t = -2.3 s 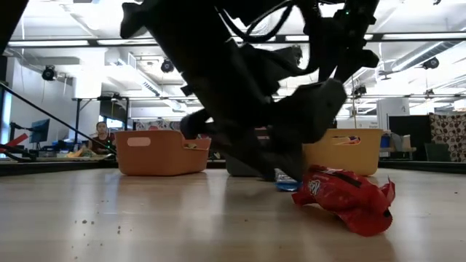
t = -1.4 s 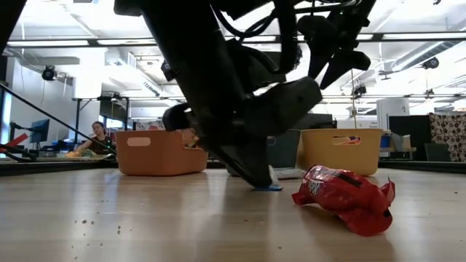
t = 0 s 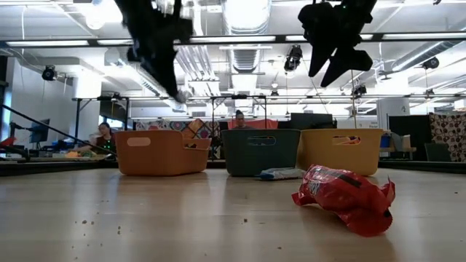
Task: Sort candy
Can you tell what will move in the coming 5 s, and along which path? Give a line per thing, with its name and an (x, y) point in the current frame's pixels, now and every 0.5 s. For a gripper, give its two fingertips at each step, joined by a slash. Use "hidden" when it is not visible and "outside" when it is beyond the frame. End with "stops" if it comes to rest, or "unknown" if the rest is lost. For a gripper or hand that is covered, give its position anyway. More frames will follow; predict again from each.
red candy bag: (347, 197) (347, 197) (347, 197) (343, 198) (335, 201) (324, 202) (318, 202) (317, 200) (316, 196) (268, 89) (257, 86)
robot's left gripper: (172, 90)/(173, 90) (161, 119)/(161, 119) (158, 112)/(162, 110) (168, 11)/outside outside outside outside outside (165, 1)/outside stops
robot's right gripper: (312, 77)/(322, 85) (305, 35)/(316, 51) outside outside/(418, 20) (328, 168)/(371, 177) (329, 185)/(330, 185) (291, 52)/(291, 52) (278, 134)/(313, 145) (278, 200)/(309, 206) (256, 111)/(258, 112) (249, 85)/(252, 86)

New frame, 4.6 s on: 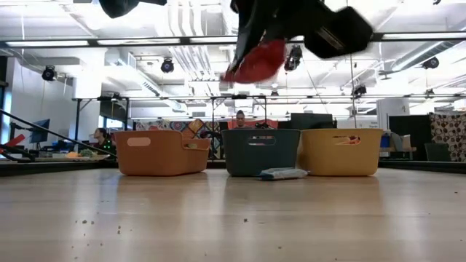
red candy bag: (256, 63) (257, 92) hidden hidden hidden hidden hidden hidden hidden hidden hidden
robot's left gripper: (165, 1)/outside (165, 1)/outside (166, 2)/outside outside outside outside outside outside outside outside (182, 1)/outside
robot's right gripper: (244, 78)/(246, 80) (251, 91)/(255, 92) (243, 92)/(259, 96) (224, 73)/(239, 81) (224, 72)/(238, 80) (231, 40)/(246, 57) (306, 44)/(319, 56) (330, 106)/(337, 110) (281, 142)/(282, 143) (282, 141)/(282, 141) (278, 148)/(278, 148)

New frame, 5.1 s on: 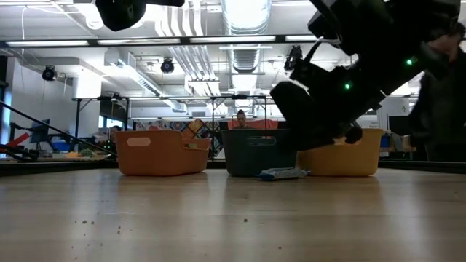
long white and blue candy bar: (282, 174) (281, 172) (279, 175) (278, 175) (268, 179) (260, 182) (260, 182) (260, 182) (262, 182) (244, 168) (198, 74)
robot's left gripper: (182, 1)/outside (184, 4)/outside (185, 7)/outside (185, 7)/outside (184, 9)/outside (200, 64)/(205, 52) (229, 132)/(245, 124) (251, 179)/(275, 180) (256, 193)/(272, 197) (246, 176)/(248, 177) (206, 83)/(208, 81)
robot's right gripper: (279, 152)/(279, 152) (283, 175)/(283, 175) (262, 147)/(262, 147) (269, 170)/(269, 170) (246, 154)/(246, 154) (307, 95)/(307, 95) (339, 32)/(339, 32) (338, 37)/(338, 37) (340, 41)/(340, 41) (341, 44)/(341, 44) (333, 46)/(333, 46)

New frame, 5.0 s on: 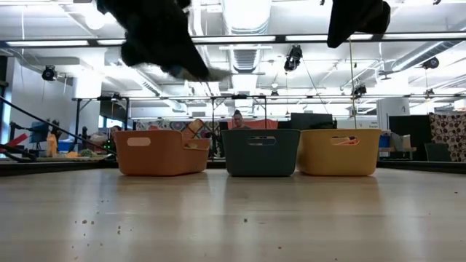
long white and blue candy bar: (198, 74) (175, 92) (167, 119) hidden hidden hidden hidden hidden hidden hidden hidden
robot's left gripper: (206, 83)/(208, 81) (171, 101)/(173, 101) (167, 120)/(172, 118) (168, 89)/(173, 81) outside (116, 4)/outside (108, 49)/(108, 40) (111, 90)/(112, 82) (110, 102)/(113, 95) stops
robot's right gripper: (333, 46)/(333, 46) (307, 37)/(307, 37) (302, 35)/(302, 35) (299, 36)/(299, 36) outside (271, 9)/(271, 9) (313, 19)/(313, 19) (337, 35)/(337, 35) (354, 48)/(354, 48) (382, 30)/(382, 30) (380, 27)/(380, 27)

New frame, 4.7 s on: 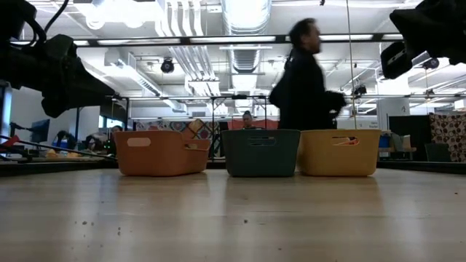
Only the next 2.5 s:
robot's right gripper: (386, 25)/(386, 25) (369, 40)/(369, 40) (368, 69)/(368, 69) (367, 74)/(367, 74) stops

